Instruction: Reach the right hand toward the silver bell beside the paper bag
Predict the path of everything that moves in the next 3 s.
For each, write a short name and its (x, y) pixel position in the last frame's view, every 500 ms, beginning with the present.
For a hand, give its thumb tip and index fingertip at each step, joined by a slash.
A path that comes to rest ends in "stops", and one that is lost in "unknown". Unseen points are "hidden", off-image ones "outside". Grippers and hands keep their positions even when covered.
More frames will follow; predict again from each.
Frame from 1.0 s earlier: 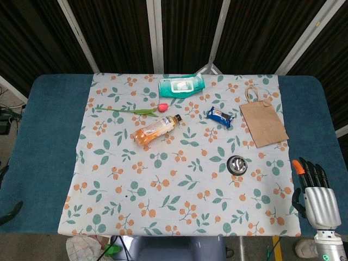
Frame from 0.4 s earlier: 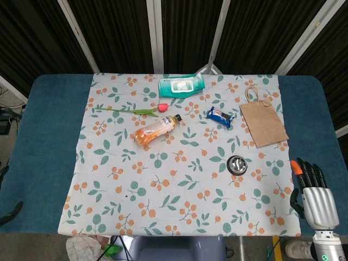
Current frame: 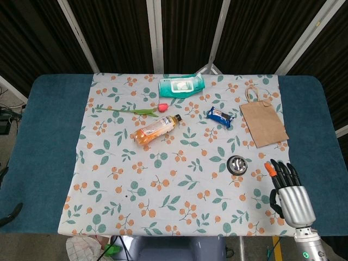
right robot hand: (274, 190)/(266, 164) (250, 171)/(242, 146) (236, 159)/(228, 138) (226, 158)/(218, 139) (220, 160)/(213, 141) (228, 157)/(220, 135) (239, 155)/(231, 129)

